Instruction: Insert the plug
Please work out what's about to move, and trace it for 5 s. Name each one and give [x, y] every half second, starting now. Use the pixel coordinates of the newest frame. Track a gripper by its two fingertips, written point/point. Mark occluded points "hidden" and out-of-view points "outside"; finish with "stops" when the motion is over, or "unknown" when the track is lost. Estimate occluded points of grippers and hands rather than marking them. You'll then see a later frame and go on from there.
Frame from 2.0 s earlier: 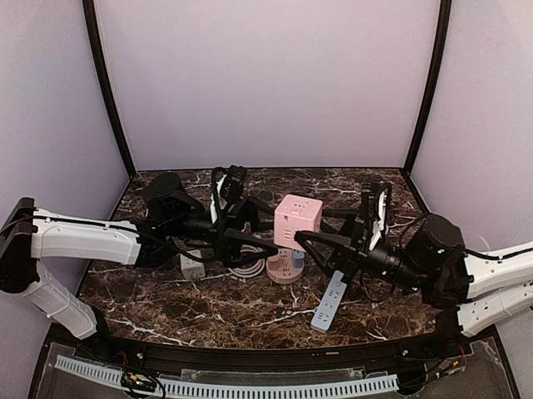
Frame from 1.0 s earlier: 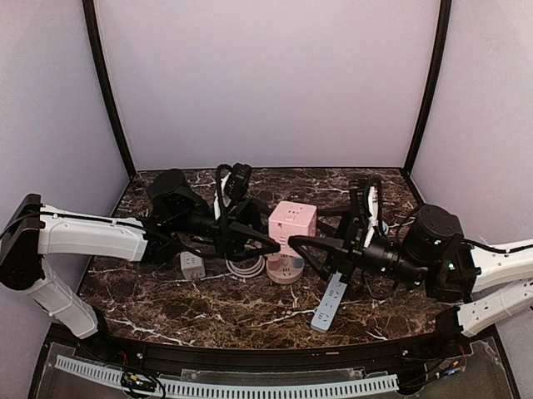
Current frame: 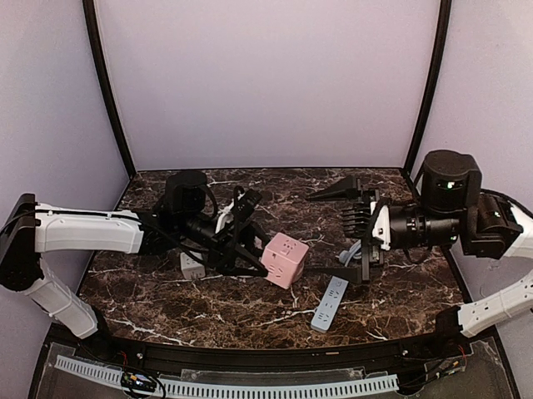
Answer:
pink cube socket: [284, 260] [268, 271] [259, 278] [255, 286] [254, 287] [271, 277] [286, 268] [308, 285] [320, 302] [323, 307] [324, 306]
robot's left gripper: [279, 256]/[266, 273] [264, 272]/[249, 287] [258, 267]/[240, 282] [256, 270]/[239, 284] [253, 274]/[234, 286] [254, 234]/[237, 253] [238, 214]/[241, 234] [215, 216]/[230, 210] [200, 227]/[216, 207] stops
robot's right gripper: [307, 268]/[305, 199] [271, 291]/[246, 237] [266, 306]/[238, 258] [262, 303]/[240, 267] [260, 302]/[242, 274] [275, 296]/[266, 266] [288, 280]/[297, 255] [306, 294]/[322, 275] [314, 313]/[330, 296] [321, 322]/[336, 305] [319, 316]/[334, 299]

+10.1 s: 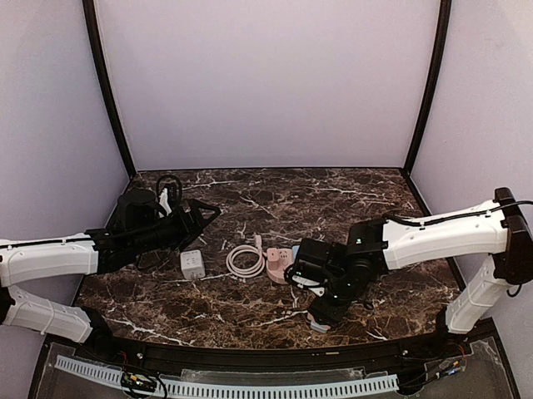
pink cube socket: [323, 309] [322, 309] [322, 309] [323, 312] [323, 312] [305, 307] [287, 303] [277, 301] stops
light blue power strip: [330, 301] [330, 301] [330, 301] [330, 301] [330, 301] [316, 298] [302, 294] [295, 292] stops
robot's left gripper: [203, 229]/[220, 211] [203, 228]/[220, 211] [203, 229]/[220, 211] [203, 228]/[220, 211] [204, 228]/[221, 213] [201, 226]/[220, 214] [179, 219]/[201, 209] [176, 222]/[200, 216] [167, 231]/[194, 225] [180, 260]/[212, 257] [178, 270]/[208, 268]
robot's right gripper: [320, 320]/[333, 302] [319, 322]/[331, 303] [320, 324]/[333, 305] [321, 328]/[333, 309] [317, 326]/[331, 308] [282, 317]/[299, 302] [268, 311]/[285, 296] [267, 310]/[285, 296] [239, 279]/[273, 261] [285, 274]/[320, 258] [303, 277]/[336, 263]

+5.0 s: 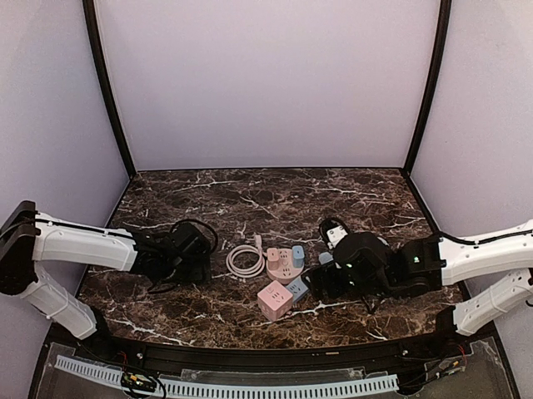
white cube socket: hidden hidden [236, 238] [260, 248] [273, 261] [272, 267] [277, 271] [314, 278] [322, 284] [318, 282] [326, 278]
robot's left gripper: [178, 270]/[208, 267] [191, 266]/[208, 267] [223, 243]/[237, 250] [270, 250]/[272, 263] [271, 264]/[264, 282] [275, 268]/[265, 285] [274, 256]/[263, 289] [250, 240]/[259, 273] [226, 221]/[246, 244] [213, 216]/[238, 236] [226, 230]/[247, 253]
robot's right gripper: [302, 277]/[336, 262] [303, 277]/[336, 262] [304, 277]/[330, 254] [288, 297]/[301, 260] [272, 282]/[289, 248] [268, 282]/[278, 264] [271, 284]/[282, 266] [308, 284]/[324, 270] [320, 288]/[336, 274] [314, 287]/[331, 274] [319, 284]/[336, 271]

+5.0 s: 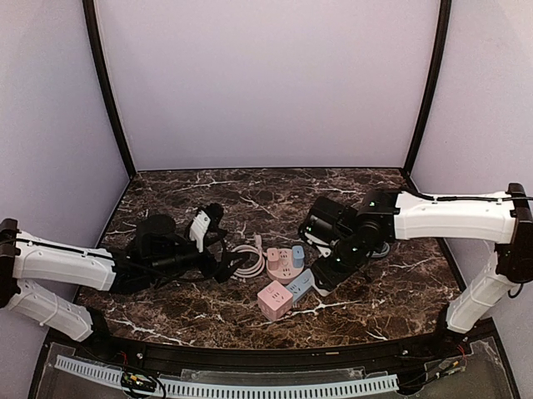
white cube socket: [326, 278] [331, 277] [337, 276] [339, 278] [329, 287] [310, 280] stops
light blue power strip: [294, 292] [296, 292] [298, 292] [301, 293] [304, 295] stops
robot's left gripper: [227, 233]/[248, 255] [253, 268]/[273, 293] [273, 287]/[290, 310] [279, 291]/[289, 310] [282, 286]/[295, 314] [258, 245]/[280, 274] [204, 216]/[233, 235] [191, 216]/[221, 232] stops
robot's right gripper: [319, 283]/[337, 271] [329, 275]/[347, 264] [334, 276]/[353, 266] [335, 285]/[353, 274] [318, 289]/[336, 279] [303, 284]/[322, 274] [299, 283]/[318, 274] [298, 285]/[317, 276] [299, 283]/[319, 275] stops

